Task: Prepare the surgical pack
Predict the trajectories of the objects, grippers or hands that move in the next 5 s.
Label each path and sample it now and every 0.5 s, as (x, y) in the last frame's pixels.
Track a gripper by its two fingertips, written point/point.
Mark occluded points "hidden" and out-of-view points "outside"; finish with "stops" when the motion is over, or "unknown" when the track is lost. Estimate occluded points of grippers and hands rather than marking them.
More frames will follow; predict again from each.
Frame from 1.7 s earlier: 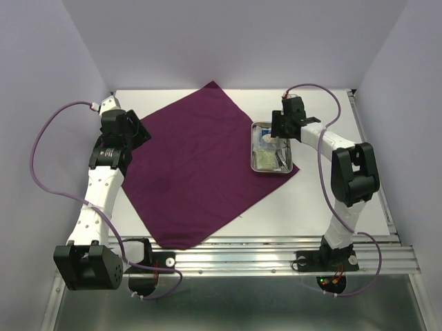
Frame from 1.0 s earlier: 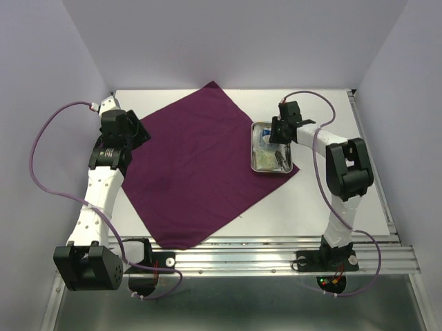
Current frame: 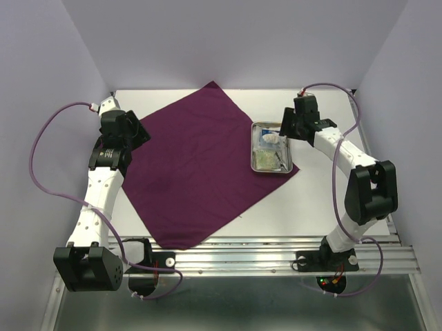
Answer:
metal tray with surgical supplies: (271, 148) (271, 148) (268, 148) (258, 150) (245, 155) (235, 159) stops
right gripper: (284, 137)/(279, 133) (287, 148)/(284, 143) (287, 152)/(285, 148) (278, 154)/(277, 149) (265, 157)/(264, 153) (255, 159)/(253, 155) (257, 159)/(250, 156) (258, 159)/(247, 156) (278, 161)/(265, 156) (303, 164)/(292, 157) (299, 172)/(290, 166)

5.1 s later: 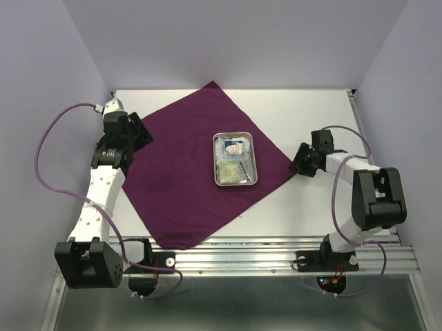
metal tray with surgical supplies: (235, 159) (235, 159) (235, 159) (235, 159) (235, 159) (234, 159) (229, 159) (225, 159) (222, 158) stops
purple cloth: (197, 163) (197, 163) (197, 163) (196, 163) (195, 163) (190, 163) (187, 163) (185, 163) stops
right gripper: (298, 173)/(289, 168) (294, 166)/(291, 162) (293, 167)/(291, 163) (293, 167)/(291, 164) (280, 161)/(278, 158) (247, 146)/(245, 143) (227, 147)/(225, 144) (213, 147)/(211, 144) (208, 147)/(206, 144) (205, 147)/(203, 145) (201, 147)/(199, 145)

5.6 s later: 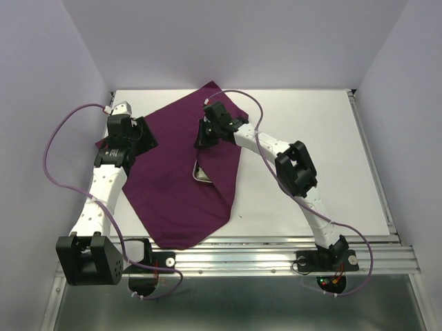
left gripper: (158, 145)/(147, 127) (161, 146)/(150, 128) (169, 146)/(160, 129) (193, 148)/(186, 132) (202, 149)/(196, 134) (205, 150)/(199, 135) (203, 150)/(200, 142) (200, 148)/(199, 144) (198, 146)/(198, 142) (197, 148)/(196, 145) (197, 152)/(196, 148)
right gripper: (197, 148)/(194, 146) (197, 146)/(188, 143) (213, 136)/(204, 132) (250, 134)/(240, 129) (252, 138)/(241, 133) (252, 139)/(242, 134) (252, 139)/(242, 134) (254, 141)/(243, 137) (255, 144)/(245, 140) (255, 149)/(245, 145) (246, 161)/(236, 158)

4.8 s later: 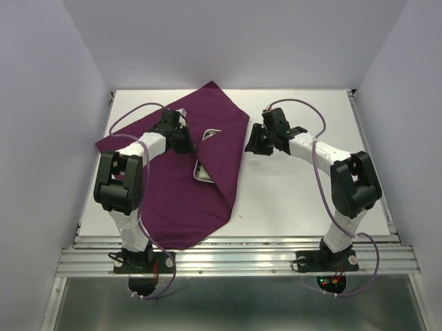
metal tray with surgical supplies: (218, 157) (218, 157) (218, 157) (218, 157) (218, 156) (220, 151) stops
right gripper: (255, 154)/(244, 150) (233, 172)/(224, 170) (215, 185)/(209, 182) (211, 192)/(206, 187) (212, 192)/(208, 188) (219, 190)/(215, 187) (226, 186)/(220, 184) (244, 169)/(237, 166) (242, 173)/(237, 170) (240, 188)/(236, 186) (240, 188)/(236, 186)

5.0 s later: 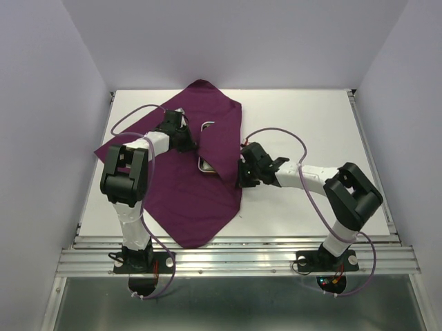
metal tray with surgical supplies: (219, 148) (218, 148) (218, 148) (218, 148) (218, 148) (218, 148) (219, 148) (226, 147) (244, 146) stops
purple cloth: (184, 161) (183, 161) (183, 161) (183, 161) (183, 161) (183, 161) (184, 161) (191, 161) (208, 160) stops
left gripper: (198, 149)/(197, 146) (198, 150)/(197, 146) (198, 150)/(197, 146) (198, 150)/(197, 146) (198, 150)/(197, 146) (198, 150)/(197, 146) (199, 150)/(198, 146) (206, 149)/(206, 146) (224, 148)/(223, 145) stops
right gripper: (240, 188)/(235, 186) (236, 197)/(232, 194) (238, 177)/(233, 174) (239, 154)/(233, 150) (244, 118)/(239, 114) (238, 120)/(234, 116) (241, 122)/(237, 118) (255, 124)/(251, 120) (278, 131)/(275, 127) (283, 155)/(277, 151) (266, 187)/(258, 183)

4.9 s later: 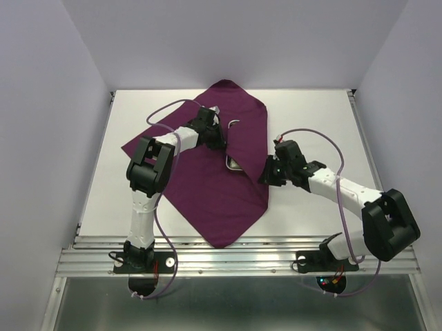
purple cloth: (211, 160) (211, 160) (211, 160) (211, 160) (211, 159) (208, 149) (207, 138) stops
left gripper: (227, 148)/(226, 145) (226, 148)/(225, 145) (226, 148)/(225, 145) (226, 149)/(225, 145) (226, 149)/(225, 146) (224, 148)/(224, 145) (222, 146)/(222, 143) (220, 144)/(219, 141) (218, 141)/(218, 138) stops
right gripper: (267, 185)/(258, 181) (264, 190)/(258, 187) (236, 231)/(222, 214) (231, 255)/(209, 239) (219, 248)/(209, 241) (217, 198)/(212, 194) (220, 144)/(217, 141) (224, 126)/(220, 123) (222, 126)/(220, 123) (224, 131)/(222, 128) (226, 135)/(222, 131)

